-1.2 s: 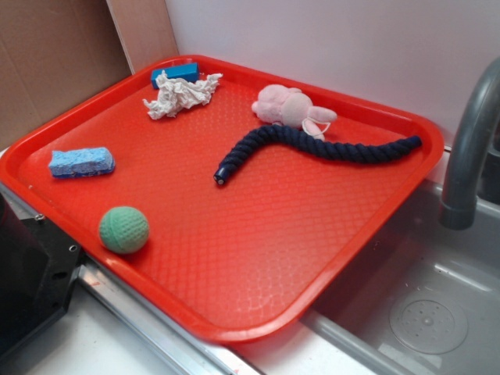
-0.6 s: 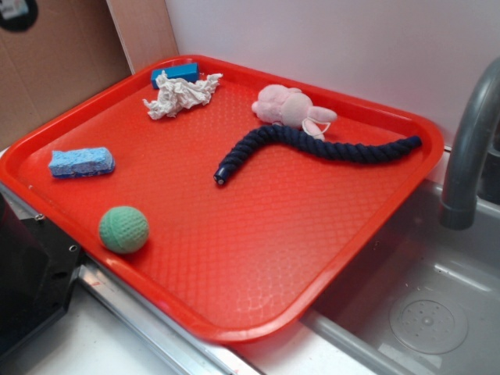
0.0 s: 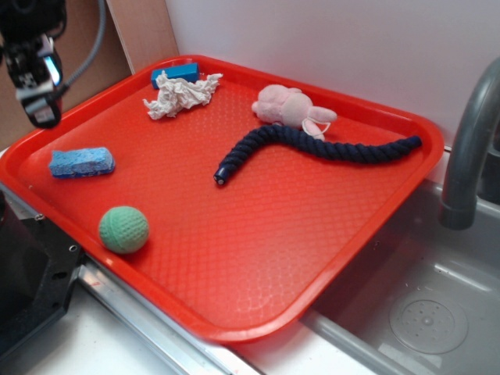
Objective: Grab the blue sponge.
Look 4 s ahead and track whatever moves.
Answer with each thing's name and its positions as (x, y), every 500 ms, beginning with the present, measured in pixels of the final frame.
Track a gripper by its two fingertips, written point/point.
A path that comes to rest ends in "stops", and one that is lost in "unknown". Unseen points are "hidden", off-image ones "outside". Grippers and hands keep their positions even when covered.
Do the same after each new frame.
blue sponge: (82, 162) (82, 162) (82, 162) (82, 162) (82, 162) (82, 162) (85, 156) (85, 150) (74, 119)
robot's right gripper: (60, 88)/(60, 118) (98, 127)/(98, 163) (104, 153)/(103, 185) (92, 149)/(93, 176) (85, 110)/(87, 129) (60, 119)/(57, 154) (92, 165)/(89, 198) (91, 171)/(90, 193) (80, 94)/(88, 109)

